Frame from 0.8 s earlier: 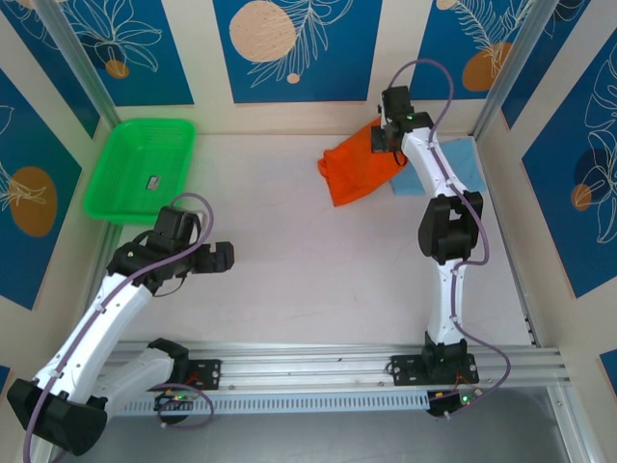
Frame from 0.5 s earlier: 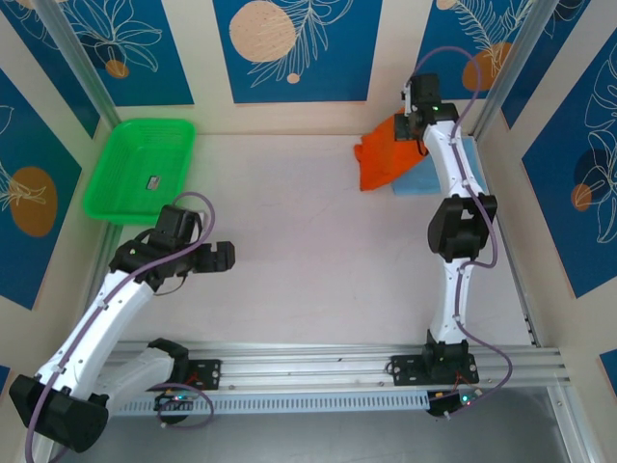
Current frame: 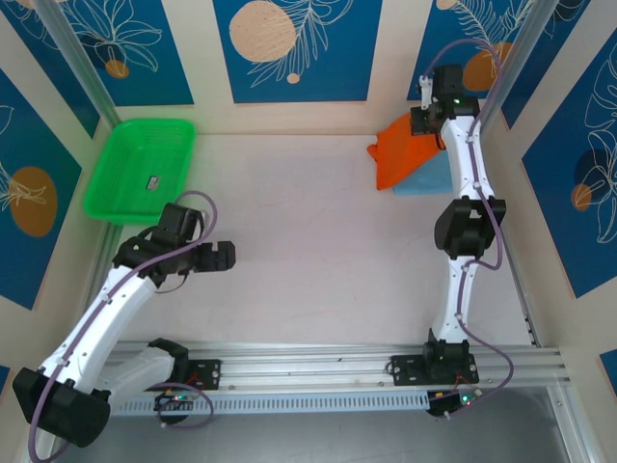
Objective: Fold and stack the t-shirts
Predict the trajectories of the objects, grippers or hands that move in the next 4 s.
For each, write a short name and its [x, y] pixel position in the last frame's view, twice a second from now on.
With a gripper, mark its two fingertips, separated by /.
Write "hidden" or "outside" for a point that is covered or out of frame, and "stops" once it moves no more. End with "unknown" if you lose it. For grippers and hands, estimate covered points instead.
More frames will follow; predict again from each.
orange t-shirt: [405, 149] [420, 156] [419, 159] stops
robot's left gripper: [191, 257]/[227, 255] [192, 259]/[228, 257] [193, 260]/[230, 258] [174, 253]/[213, 249] [146, 224]/[188, 218] [148, 234]/[183, 225] [165, 229]/[199, 227] [182, 228]/[215, 229] [184, 222]/[217, 224]
robot's right gripper: [422, 123]/[423, 123] [448, 137]/[449, 137] [454, 146]/[480, 149] [410, 141]/[442, 151] [402, 204]/[435, 209] [394, 221]/[425, 223] [392, 216]/[423, 216] [387, 219]/[418, 218] [393, 213]/[425, 213]

